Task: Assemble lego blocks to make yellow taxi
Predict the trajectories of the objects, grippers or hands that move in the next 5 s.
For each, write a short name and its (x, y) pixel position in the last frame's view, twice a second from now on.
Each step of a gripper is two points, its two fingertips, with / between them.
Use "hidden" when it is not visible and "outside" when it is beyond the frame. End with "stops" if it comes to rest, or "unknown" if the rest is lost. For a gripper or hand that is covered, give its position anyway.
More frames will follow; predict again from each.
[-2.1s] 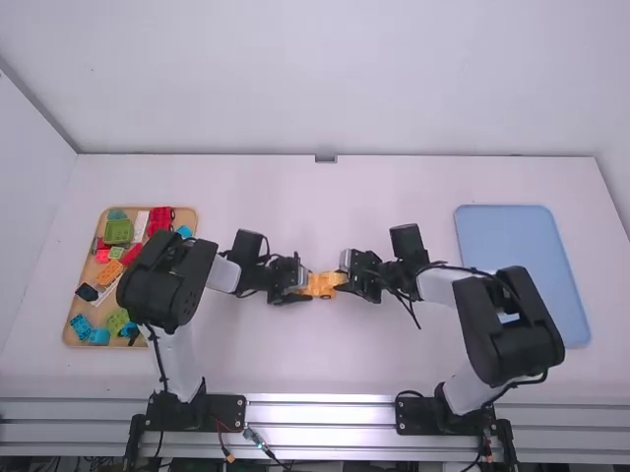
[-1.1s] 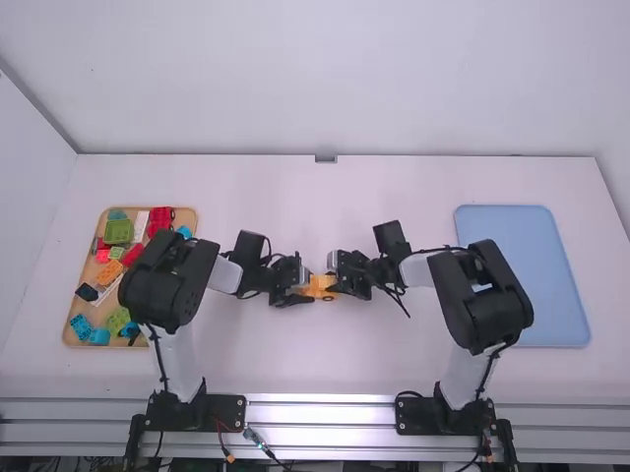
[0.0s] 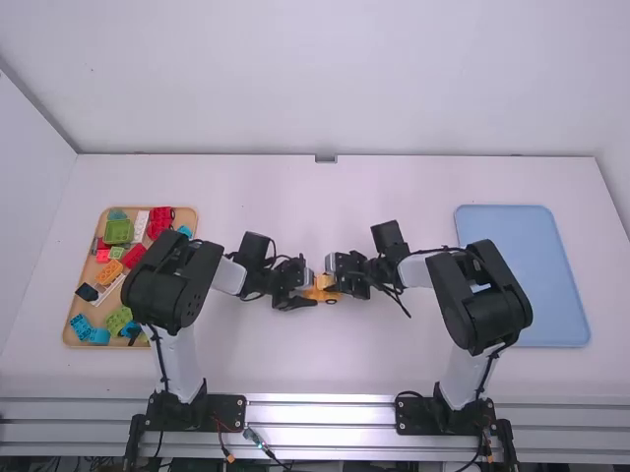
robot's right gripper: (325, 287)/(324, 277) (331, 286)/(330, 275) (330, 288)/(330, 277) (330, 289)/(330, 278) (329, 291)/(329, 281) (330, 291)/(330, 280) (329, 289)/(330, 279) (330, 290)/(330, 279) (330, 296)/(330, 272) (327, 273)/(327, 271) (322, 283)/(322, 283)

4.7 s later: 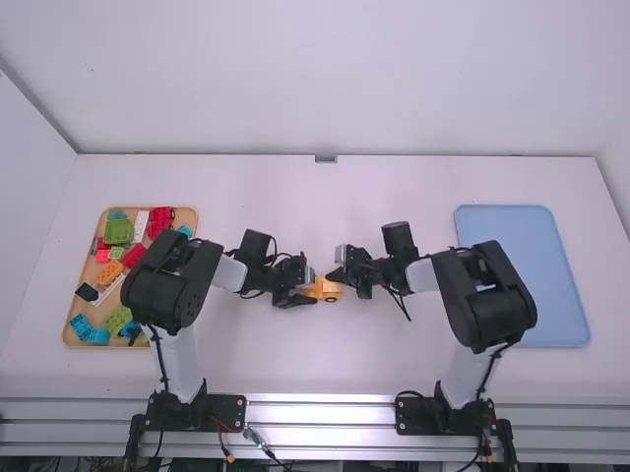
robot's right gripper: (326, 278)/(326, 278) (323, 283)/(323, 283) (321, 277)/(321, 277) (326, 275)/(329, 254) (336, 294)/(338, 263) (329, 288)/(329, 258) (328, 286)/(327, 260) (327, 288)/(324, 263) (325, 288)/(323, 268) (324, 285)/(323, 273) (325, 284)/(325, 273)

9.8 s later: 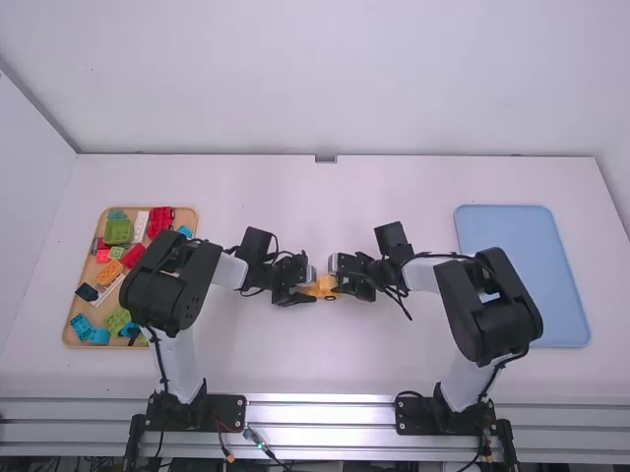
robot's left gripper: (315, 278)/(315, 299) (315, 278)/(315, 299) (315, 278)/(315, 299) (315, 278)/(315, 299) (315, 276)/(315, 298) (315, 276)/(316, 298) (315, 275)/(316, 297) (306, 264)/(312, 298) (223, 222)/(250, 245) (153, 282)/(185, 253) (159, 270)/(188, 241)
robot's right gripper: (332, 289)/(332, 277) (329, 294)/(330, 265) (324, 283)/(324, 283) (323, 281)/(323, 281) (324, 282)/(324, 282) (325, 282)/(325, 282) (328, 281)/(332, 244) (335, 267)/(346, 229) (336, 262)/(348, 225) (334, 254)/(347, 217) (333, 254)/(348, 217)

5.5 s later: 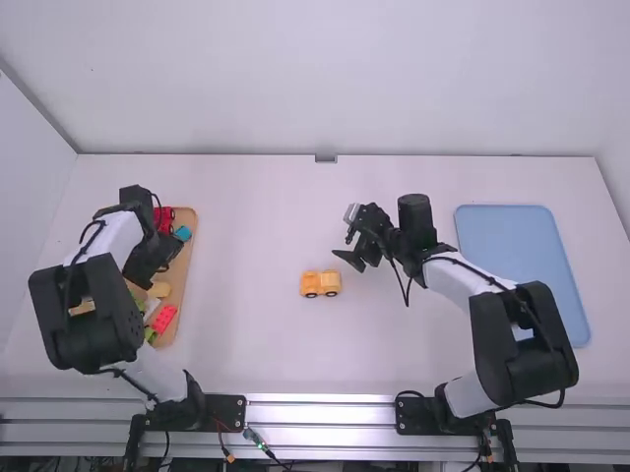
pale yellow lego brick: (159, 290) (159, 290) (159, 290) (159, 289) (160, 285) (162, 279) (165, 274) (166, 274) (165, 276) hidden hidden
white lego brick: (150, 309) (150, 309) (150, 309) (150, 309) (150, 305) (152, 298) (154, 292) (154, 289) (153, 291) (154, 297) (154, 301)
green wheeled car base: (124, 316) (124, 316) (126, 314) (126, 311) (127, 307) (127, 301) (129, 295) (130, 291) (129, 292) hidden hidden
robot's left gripper: (149, 285)/(171, 258) (155, 290)/(173, 265) (154, 295)/(168, 273) (149, 293)/(164, 268) (149, 291)/(164, 265) (151, 279)/(167, 254) (156, 275)/(174, 250) (157, 279)/(174, 254) (151, 287)/(170, 260) (149, 288)/(168, 261) (147, 294)/(168, 265)

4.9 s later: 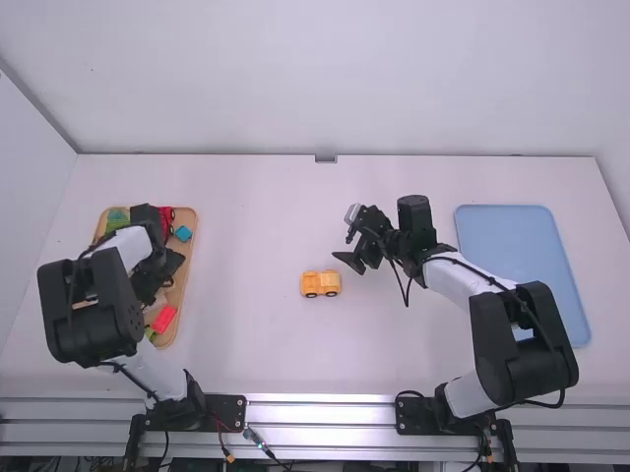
robot's left gripper: (147, 300)/(169, 271) (157, 287)/(171, 258) (161, 291)/(173, 264) (165, 287)/(172, 272) (165, 288)/(171, 274) (178, 271)/(186, 257) (156, 280)/(172, 251) (155, 287)/(171, 260) (163, 282)/(172, 268) (164, 281)/(171, 270) (162, 275)/(168, 266)

